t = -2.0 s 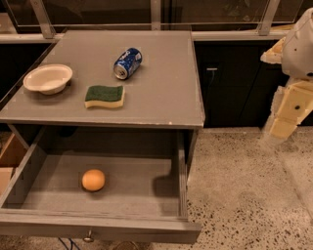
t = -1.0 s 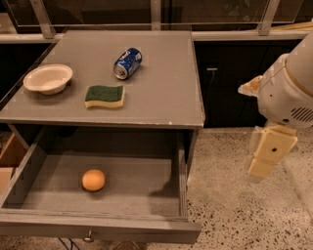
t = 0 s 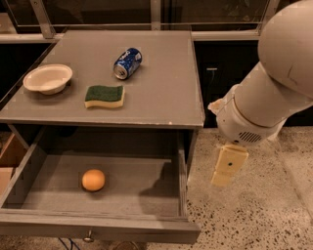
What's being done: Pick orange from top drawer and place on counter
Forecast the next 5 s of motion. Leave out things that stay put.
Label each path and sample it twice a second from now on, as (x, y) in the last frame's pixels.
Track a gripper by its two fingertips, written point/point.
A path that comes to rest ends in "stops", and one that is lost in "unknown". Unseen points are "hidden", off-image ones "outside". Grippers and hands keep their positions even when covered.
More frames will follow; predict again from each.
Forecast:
robot gripper: (217, 188)/(209, 107) (214, 193)/(207, 112) (203, 206)/(198, 127) (195, 212)/(191, 134) (193, 214)/(191, 137) (178, 215)/(181, 140) (168, 213)/(174, 142) (164, 215)/(171, 144) (153, 219)/(165, 151) (142, 224)/(158, 159) (133, 225)/(150, 162)

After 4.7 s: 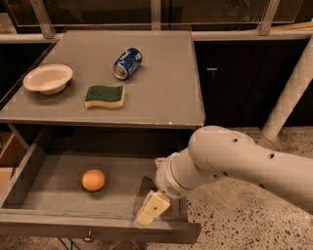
robot gripper: (139, 225)/(156, 161) (130, 224)/(147, 162) (124, 220)/(142, 159) (121, 213)/(140, 155) (118, 206)/(137, 150) (108, 204)/(129, 150) (102, 207)/(124, 156) (100, 209)/(123, 161) (97, 208)/(121, 160) (92, 206)/(118, 158) (89, 200)/(115, 153)

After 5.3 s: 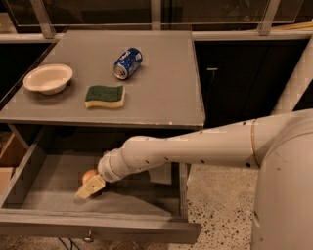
orange: (93, 180) (94, 179) (95, 176) (95, 176) (94, 175) (100, 168) (112, 166) (128, 161) (134, 156) (140, 146) (148, 135)
robot gripper: (78, 199)/(104, 154) (80, 197)/(102, 158) (83, 187)/(94, 166) (82, 186)/(94, 166) (82, 186)/(93, 165) (87, 178)/(100, 158) (98, 176)/(111, 156) (114, 173)/(127, 152) (120, 168)/(133, 147) (125, 158)/(138, 137) (133, 147)/(146, 126)

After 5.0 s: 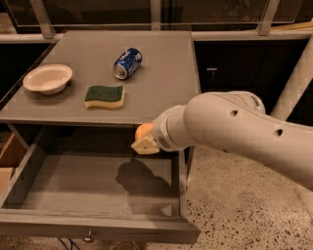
orange: (148, 135) (156, 126) (158, 120) (156, 116) (155, 110) (153, 104) (157, 98) stops
robot gripper: (133, 147)/(146, 126) (141, 138)/(154, 117) (143, 132)/(156, 111) (141, 126)/(154, 106) (140, 120)/(153, 101) (138, 113)/(151, 95) (142, 106)/(155, 89) stops

